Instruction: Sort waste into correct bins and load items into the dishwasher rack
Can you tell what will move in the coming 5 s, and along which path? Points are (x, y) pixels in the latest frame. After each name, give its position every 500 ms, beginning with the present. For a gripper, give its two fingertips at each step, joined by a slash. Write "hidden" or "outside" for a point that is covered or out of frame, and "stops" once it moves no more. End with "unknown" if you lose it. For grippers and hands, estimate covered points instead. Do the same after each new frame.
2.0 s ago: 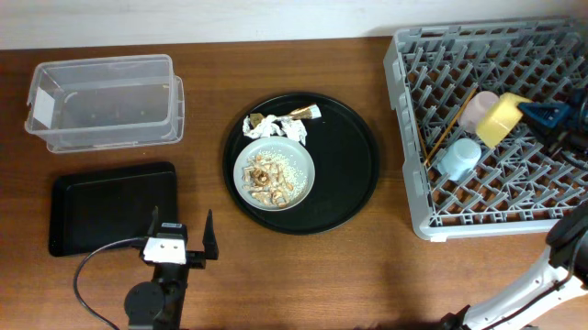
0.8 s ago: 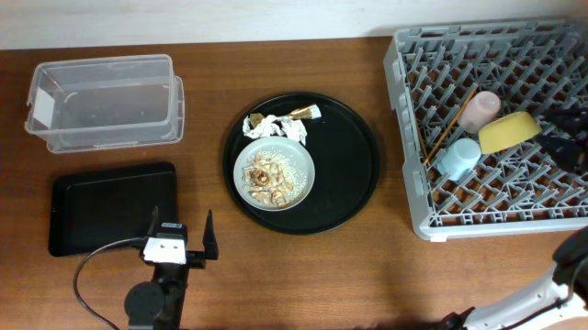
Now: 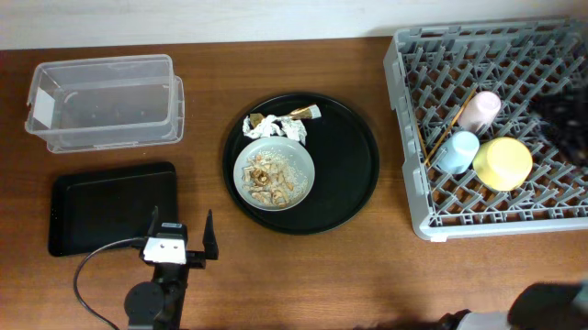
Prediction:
robot's left gripper: (159, 208)/(209, 211) (159, 208)/(209, 211) (159, 208)/(209, 211) (159, 208)/(209, 211) (160, 208)/(210, 212) (257, 263)/(276, 315) (223, 207)/(262, 253) (216, 156)/(257, 200) (234, 144)/(280, 164) (264, 155)/(310, 166) (306, 156)/(349, 171)
robot's right gripper: (520, 102)/(535, 126) (323, 131)/(357, 123) (309, 137)/(350, 133) (419, 119)/(460, 138) (463, 117)/(501, 144) stops

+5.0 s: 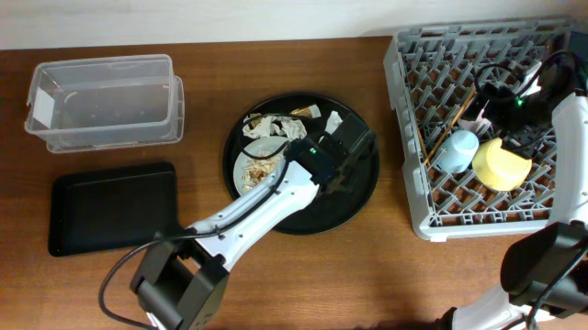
light grey plate: (274, 173) (274, 173) (274, 173) (274, 173) (274, 173) (268, 175) (252, 173) (183, 161) (134, 177) (134, 184) (131, 184)
rice and food scraps: (271, 180) (271, 180) (271, 180) (271, 180) (271, 180) (264, 182) (246, 180) (181, 168) (136, 185) (130, 195) (124, 203)
robot's left gripper: (306, 156)/(349, 171) (309, 168)/(329, 175) (310, 176)/(320, 179) (309, 180)/(317, 183) (309, 188)/(312, 189) (308, 186)/(308, 186) (299, 182)/(299, 182) (222, 149)/(222, 149) (155, 149)/(155, 149) (145, 150)/(145, 150) (140, 144)/(140, 144)

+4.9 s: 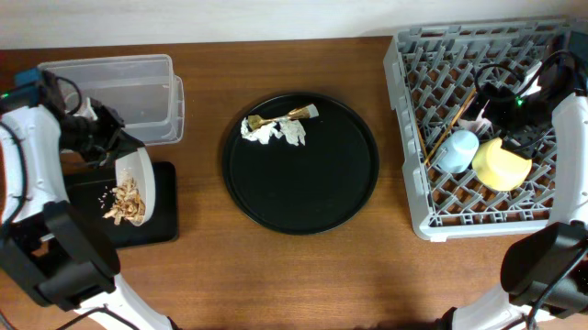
light grey plate: (134, 185) (121, 179) (113, 172) (118, 166) (189, 165) (275, 165) (292, 172) (310, 179) stops
robot's left gripper: (143, 145)/(143, 145) (96, 140)/(96, 140) (82, 134)/(82, 134) (88, 142)/(88, 142) (204, 134)/(204, 134) (332, 159)/(332, 159) (341, 177)/(361, 183) (285, 129)/(309, 129) (245, 127)/(265, 125) (253, 134)/(266, 132) (258, 136)/(271, 135)

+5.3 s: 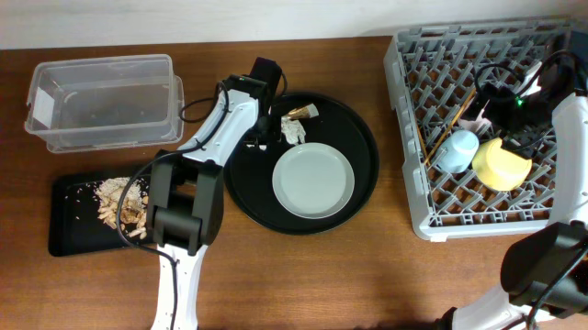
crumpled white napkin: (258, 137) hidden hidden (108, 126) stops
crumpled white napkin: (293, 131) (293, 131) (293, 131) (293, 131) (293, 131) (293, 131) (293, 132) (292, 135) hidden hidden (111, 128)
robot's left gripper: (264, 141)/(264, 141) (257, 118)/(257, 118) (130, 69)/(130, 69) (85, 96)/(124, 70) (219, 106)/(243, 98) (289, 133)/(309, 129) (279, 134)/(294, 129) (287, 141)/(287, 141) (254, 102)/(254, 102) (90, 78)/(96, 72) (96, 93)/(132, 63)

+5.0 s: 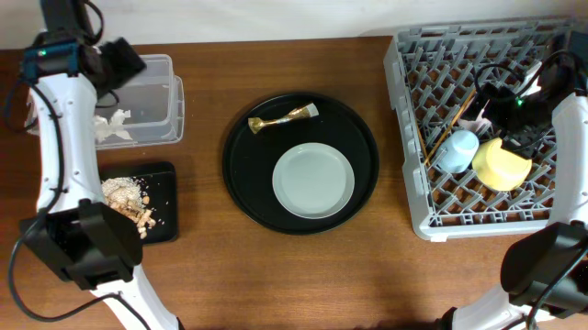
gold wrapper: (284, 117) (284, 117) (284, 117) (284, 118) (284, 118) (278, 119) (237, 116) (176, 110) (127, 105) stops
robot's left gripper: (102, 94)/(140, 65) (237, 107)/(274, 116) (266, 103)/(288, 125) (268, 112)/(279, 123) (272, 113)/(282, 124) (273, 120)/(274, 122) (255, 68)/(255, 68) (136, 79)/(136, 78) (123, 100)/(130, 89) (79, 120)/(85, 107) (31, 141)/(36, 132)

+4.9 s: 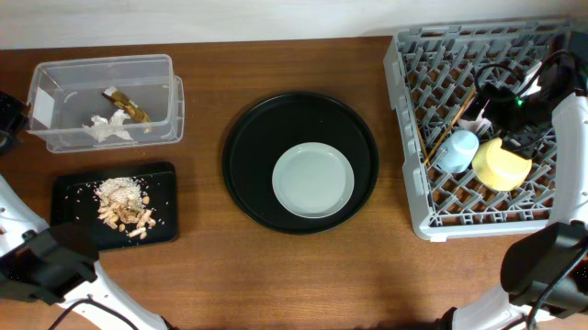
light grey plate: (313, 181) (313, 181) (313, 181) (313, 181) (312, 180) (329, 146) (424, 80) (443, 63) hidden (428, 74) (428, 74)
robot's left gripper: (25, 136)/(30, 127) (37, 188)/(43, 176) (25, 207)/(49, 158) stops
robot's right gripper: (463, 117)/(501, 144) (456, 118)/(491, 147) (360, 140)/(404, 144) (338, 159)/(374, 155) (342, 172)/(358, 170) (352, 164)/(352, 164) (492, 75)/(492, 75) (488, 67)/(489, 67) (451, 65)/(458, 65) (432, 68)/(486, 78) (442, 156)/(507, 174)

